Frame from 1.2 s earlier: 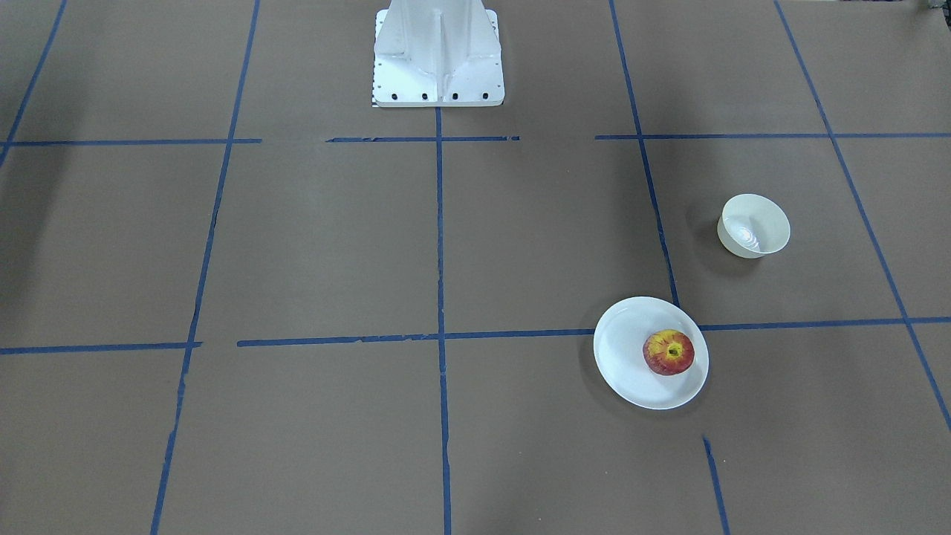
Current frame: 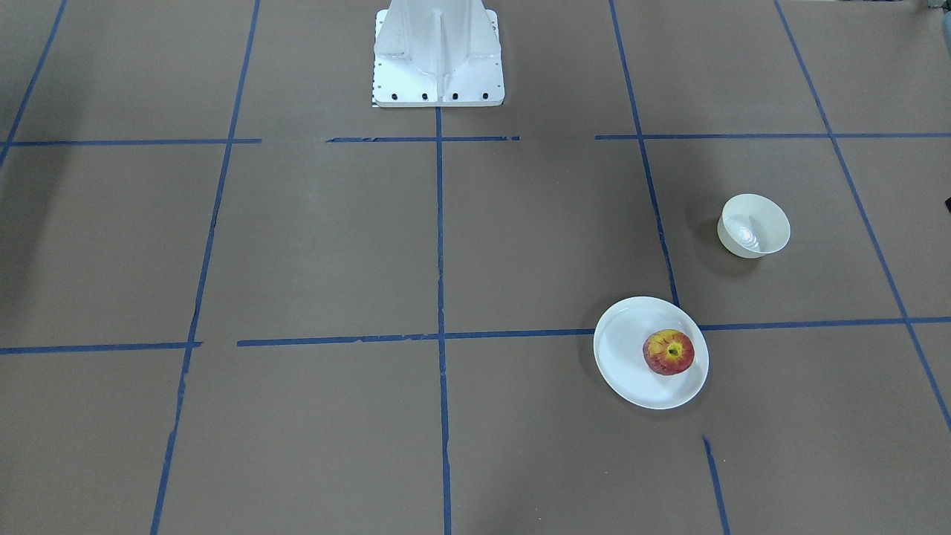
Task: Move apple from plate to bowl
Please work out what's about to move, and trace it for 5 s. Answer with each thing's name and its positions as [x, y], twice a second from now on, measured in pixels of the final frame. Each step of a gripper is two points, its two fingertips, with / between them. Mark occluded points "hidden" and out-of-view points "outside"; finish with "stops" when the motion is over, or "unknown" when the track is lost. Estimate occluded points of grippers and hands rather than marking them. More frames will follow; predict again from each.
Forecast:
red-yellow apple: [669, 352] [669, 352] [669, 352] [669, 352] [670, 352] [680, 353] [690, 355] [717, 337] [758, 284] [796, 230] [780, 224]
robot's left gripper: outside [838, 298]/[776, 295] [724, 341]/[666, 342] [705, 351]/[651, 351] [697, 350]/[644, 350] [690, 349]/[639, 348] [690, 353]/[651, 352] [728, 336]/[687, 336] [784, 255]/[743, 253] [806, 228]/[769, 227] [780, 229]/[745, 230]

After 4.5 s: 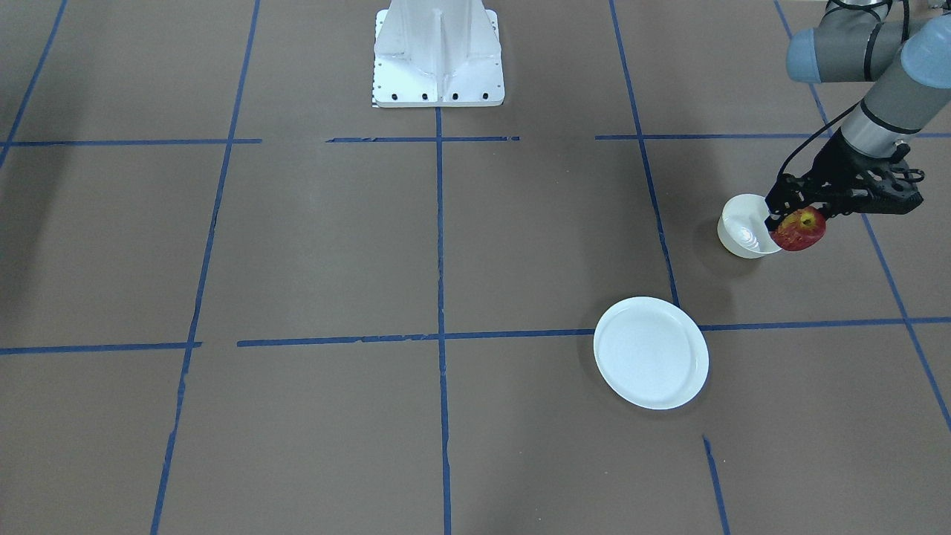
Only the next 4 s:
red-yellow apple: [798, 227] [780, 224] [767, 224] [761, 226] [759, 229] [755, 230] stops
robot's left gripper: [805, 229]/[768, 228] [779, 229]/[745, 230] [779, 220]/[745, 219] [767, 230]/[733, 230] [771, 228]/[735, 228] [788, 220]/[741, 217] [928, 209]/[864, 202] outside outside

